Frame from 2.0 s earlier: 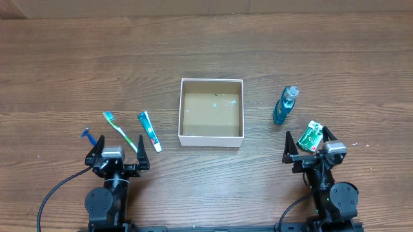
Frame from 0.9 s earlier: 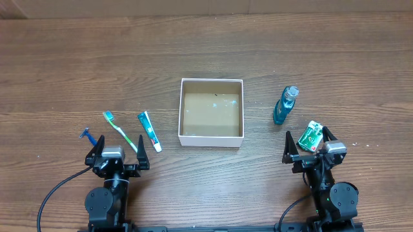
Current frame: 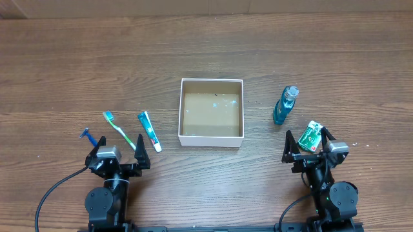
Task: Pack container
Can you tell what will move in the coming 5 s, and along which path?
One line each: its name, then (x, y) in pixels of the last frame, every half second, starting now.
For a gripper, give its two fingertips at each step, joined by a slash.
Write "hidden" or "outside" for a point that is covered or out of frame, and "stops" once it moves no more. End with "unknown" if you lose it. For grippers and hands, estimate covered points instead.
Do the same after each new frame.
blue mouthwash bottle: (285, 106) (285, 106) (285, 106) (285, 106) (285, 106) (285, 106) (285, 106) (276, 78) (212, 88) (194, 95) (194, 95)
robot's left gripper: (105, 137)/(140, 135) (102, 140)/(138, 137) (101, 125)/(136, 118) stops
robot's right gripper: (289, 132)/(321, 129) (289, 114)/(322, 116) (281, 89)/(315, 93) (285, 80)/(320, 87) (275, 96)/(306, 102) (281, 99)/(298, 102) (283, 101)/(294, 103) (284, 86)/(295, 86) (199, 90)/(212, 89) (189, 93)/(200, 93) (188, 93)/(212, 90)

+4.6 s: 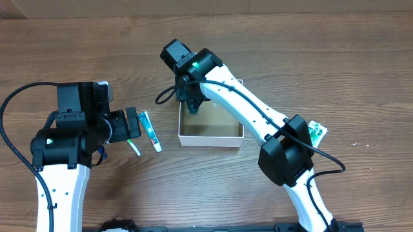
green soap packet: (312, 136) (312, 136) (312, 136) (312, 136) (312, 136) (298, 123) (274, 102) (250, 88) (219, 105) stops
robot's left gripper: (101, 127)/(137, 119) (101, 127)/(137, 120) (101, 126)/(137, 119) (101, 125)/(137, 118) (101, 126)/(137, 118) (101, 126)/(137, 118) (101, 125)/(137, 118) (101, 125)/(137, 118) (101, 126)/(137, 118) (101, 126)/(137, 119) (133, 135)/(164, 122)
robot's right gripper: (188, 93)/(203, 93) (190, 78)/(222, 76) (344, 65)/(376, 86) (306, 118)/(333, 136) (300, 127)/(325, 144) (305, 133)/(319, 142) (305, 133)/(318, 141) (231, 89)/(247, 89) (212, 97)/(237, 97) (270, 62)/(308, 70) (326, 93)/(358, 112)

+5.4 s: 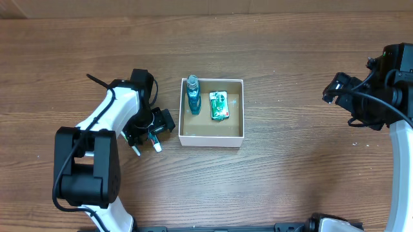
teal toothpaste tube: (150, 131) (150, 131) (150, 132) (166, 115) (201, 106) (215, 130) stops
green and white toothbrush: (121, 133) (121, 133) (121, 133) (121, 133) (121, 133) (121, 133) (121, 133) (121, 133) (121, 133) (157, 123) (202, 110)
robot's left gripper: (143, 143)/(169, 131) (139, 140)/(166, 128) (145, 139)/(158, 134) (146, 129)/(148, 128) (218, 101)/(219, 102) (199, 110)/(216, 124) (76, 113)/(110, 92) (107, 142)/(132, 125) (119, 137)/(125, 134) (120, 125)/(120, 125) (210, 98)/(210, 98)

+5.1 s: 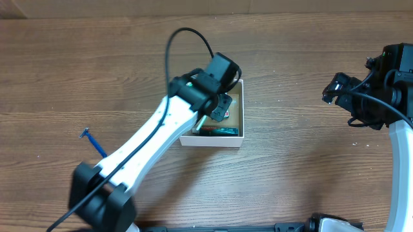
blue razor: (93, 142) (93, 142) (93, 142) (94, 142) (98, 142) (100, 142) hidden (221, 126) stops
robot's left gripper: (212, 101)/(212, 102) (201, 95)/(210, 100) (63, 116)/(94, 98) (88, 152)/(109, 133) (101, 144)/(102, 143) (115, 104)/(116, 104) (222, 110)/(223, 111) (187, 75)/(211, 86) (101, 66)/(139, 64) (129, 126)/(167, 136) (127, 150)/(163, 156)
robot's right gripper: (324, 93)/(357, 111) (324, 93)/(357, 111) (324, 93)/(357, 111) (324, 93)/(357, 111) (324, 93)/(357, 111) (324, 93)/(357, 111) (324, 93)/(357, 111) (309, 85)/(343, 98) (285, 65)/(319, 72) (301, 123)/(335, 132) (298, 129)/(332, 138)

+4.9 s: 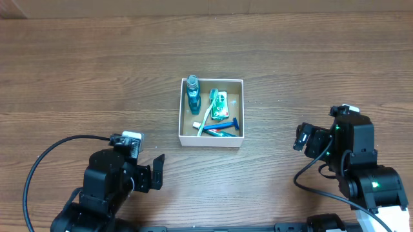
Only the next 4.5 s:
robot's left gripper: (127, 150)/(163, 156) (127, 150)/(163, 156) (127, 150)/(163, 156) (127, 150)/(163, 156) (127, 150)/(163, 156) (118, 142)/(154, 147) (114, 137)/(148, 140) (111, 135)/(146, 138) stops
robot's right gripper: (299, 129)/(333, 138) (304, 138)/(339, 147) (301, 158)/(334, 164) (302, 131)/(340, 128) (286, 134)/(320, 127) stops

